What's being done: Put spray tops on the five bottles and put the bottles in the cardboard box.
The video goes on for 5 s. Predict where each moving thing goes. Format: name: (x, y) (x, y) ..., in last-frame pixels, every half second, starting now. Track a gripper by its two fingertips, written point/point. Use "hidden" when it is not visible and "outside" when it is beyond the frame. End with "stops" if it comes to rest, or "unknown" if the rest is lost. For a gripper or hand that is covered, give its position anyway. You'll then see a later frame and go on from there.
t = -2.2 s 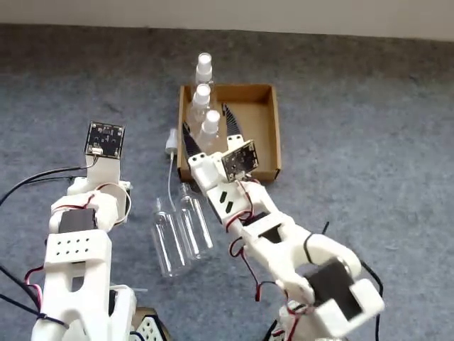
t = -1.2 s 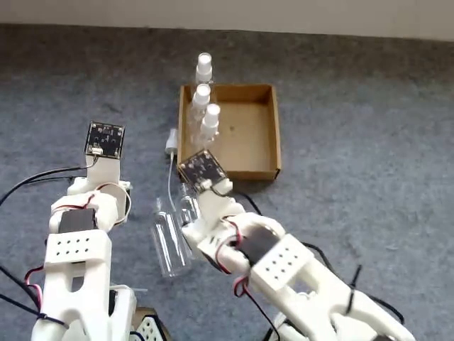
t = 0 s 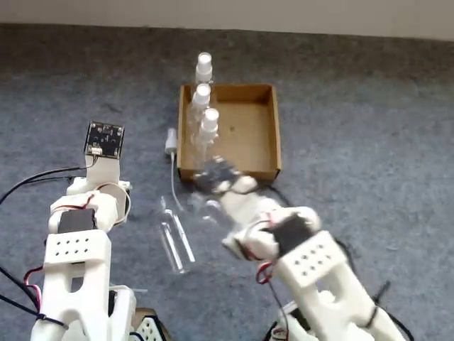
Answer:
clear plastic bottle: (218, 220) (309, 206) (357, 205) hidden hidden hidden hidden hidden hidden hidden hidden
clear plastic bottle: (175, 237) (182, 234) stops
left gripper: (99, 190)/(113, 192) (99, 190)/(113, 192) (99, 190)/(113, 192) (99, 190)/(113, 192) (99, 190)/(113, 192) (99, 190)/(113, 192) (99, 190)/(113, 192) (94, 190)/(110, 191) (72, 202)/(95, 197) (39, 234)/(74, 217) (44, 244)/(71, 230)
right gripper: (207, 224)/(231, 209) (296, 212)/(321, 203) (342, 202)/(367, 194) (341, 186)/(366, 176) (343, 188)/(368, 178) (348, 199)/(372, 189) (347, 209)/(372, 199) (344, 215)/(369, 204) (334, 210)/(360, 200) (312, 195)/(338, 183) (298, 202)/(323, 189)

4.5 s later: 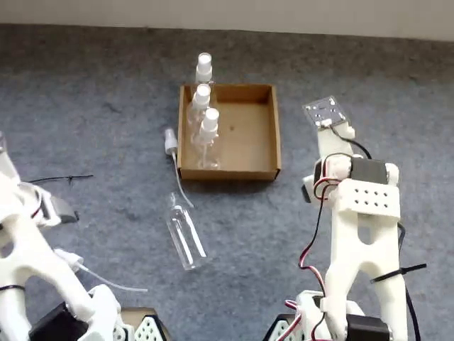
clear plastic bottle: hidden hidden hidden hidden (267, 201) (246, 197) (241, 199) (245, 202) (248, 205) (251, 200) (253, 190)
white spray top with tube: (89, 271) hidden hidden hidden (75, 177) (122, 109) (170, 91) (203, 110) (236, 129) (251, 139) (254, 144)
left gripper: (39, 234)/(74, 217) (44, 244)/(71, 230) (50, 254)/(68, 243) (48, 209)/(64, 203) (63, 142)/(81, 141) (112, 73)/(139, 77) (161, 59)/(193, 66) (195, 81)/(225, 89) (230, 103)/(257, 113) (246, 114)/(271, 123) (248, 117)/(271, 123)
right gripper: (312, 195)/(338, 183) (298, 202)/(323, 189) (284, 209)/(308, 195) (270, 209)/(295, 195) (242, 194)/(271, 180) (218, 189)/(249, 174) (214, 191)/(247, 174) (218, 191)/(250, 171) (222, 190)/(253, 169) (226, 185)/(258, 164) (231, 175)/(263, 159)

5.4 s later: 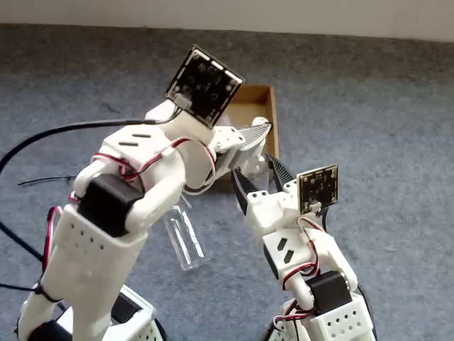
clear plastic bottle: (255, 181) (254, 180) (254, 180) (254, 180) (255, 181) (257, 182) (260, 179) (275, 124) (260, 82) (251, 88) (247, 85)
white spray top with tube: (256, 148) (255, 144) (253, 143) (251, 144) (250, 149) (253, 151) (253, 147) (271, 90) (256, 49) (257, 63) (250, 59)
left gripper: (250, 119)/(272, 124) (246, 116)/(266, 121) (243, 109)/(262, 114) (241, 101)/(261, 105) (242, 107)/(262, 113) (240, 113)/(264, 121) (220, 102)/(248, 109) (152, 136)/(180, 141) (111, 158)/(139, 160) (106, 172)/(134, 175) (106, 171)/(135, 173)
right gripper: (234, 167)/(267, 154) (234, 163)/(268, 154) (234, 163)/(267, 154) (234, 163)/(267, 154) (234, 164)/(268, 155) (235, 164)/(269, 156) (238, 161)/(272, 153) (253, 104)/(288, 99) (239, 65)/(273, 62) (237, 70)/(267, 70) (234, 68)/(261, 68)

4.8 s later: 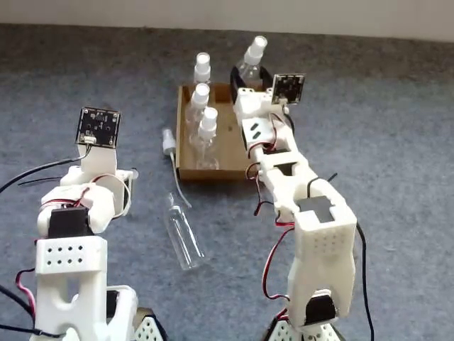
clear plastic bottle: (247, 85) (248, 85) (254, 84) (256, 89) (258, 93) (257, 93) (253, 94) (253, 94) (253, 94) hidden (253, 94)
white spray top with tube: (253, 60) (247, 58) (256, 56) (262, 65) (266, 72) (265, 70) (256, 72) hidden hidden (256, 72) (256, 72)
left gripper: (106, 171)/(135, 173) (106, 171)/(135, 173) (106, 171)/(135, 173) (106, 171)/(135, 173) (106, 171)/(135, 173) (106, 171)/(135, 173) (106, 171)/(135, 173) (106, 171)/(135, 173) (106, 171)/(135, 173) (62, 180)/(93, 175) (0, 162)/(11, 152)
right gripper: (234, 67)/(262, 67) (233, 71)/(261, 70) (239, 70)/(269, 69) (241, 79)/(272, 78) (242, 84)/(276, 83) (242, 75)/(278, 74) (242, 56)/(280, 55) (243, 29)/(283, 28) (239, 25)/(280, 20) (192, 86)/(232, 71) (159, 173)/(192, 151)

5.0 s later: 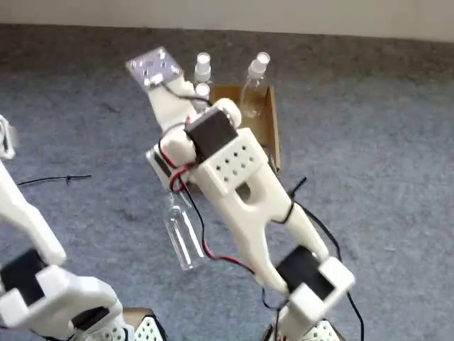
clear plastic bottle: (184, 234) (184, 234) (184, 234) (222, 215) (261, 195) (294, 200) (327, 205) (334, 206) (334, 206) (334, 201) (333, 194)
white spray top with tube: (174, 161) (174, 161) (174, 161) (174, 161) (174, 161) (174, 161) (174, 161) (174, 164) (157, 170) (137, 173) (123, 172)
left gripper: (0, 162)/(11, 152) (0, 154)/(18, 143) (4, 148)/(34, 136) (41, 140)/(73, 131) (79, 131)/(112, 126) (106, 135)/(138, 131) (133, 138)/(164, 136) (149, 141)/(168, 139) (147, 144)/(161, 143) (133, 145)/(149, 146) (119, 146)/(135, 147)
right gripper: (159, 173)/(192, 151) (162, 245)/(190, 220) (165, 244)/(192, 224) (206, 222)/(233, 205) (248, 200)/(274, 187) (281, 199)/(307, 190) (313, 199)/(340, 194) (320, 199)/(346, 195) (320, 199)/(346, 195) (319, 193)/(346, 189) (318, 184)/(345, 180)

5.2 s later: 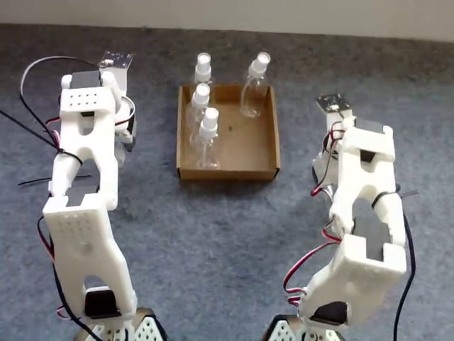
clear plastic bottle: (333, 190) (333, 164) (333, 139) (256, 158) (247, 178) (247, 185) (248, 189) (248, 189) (253, 189) (262, 190) (269, 191)
white spray top with tube: (117, 172) (111, 157) (105, 142) (126, 139) (205, 75) (240, 81) (262, 84) (265, 81) (271, 104) (277, 142) (267, 169)
left gripper: (113, 146)/(130, 148) (107, 128)/(124, 129) (101, 109)/(119, 110) (128, 65)/(154, 72) (214, 8)/(241, 16) (259, 18)/(283, 27) (286, 22)/(310, 32) (289, 18)/(313, 28) (290, 50)/(312, 59) (286, 102)/(304, 110) (264, 142)/(282, 150)
right gripper: (318, 180)/(345, 176) (318, 149)/(346, 146) (318, 117)/(348, 115) (231, 152)/(265, 138) (224, 171)/(257, 153) (223, 173)/(257, 157) (223, 175)/(257, 160) (223, 175)/(257, 159) (228, 174)/(265, 160) (238, 173)/(279, 161) (245, 180)/(283, 161)

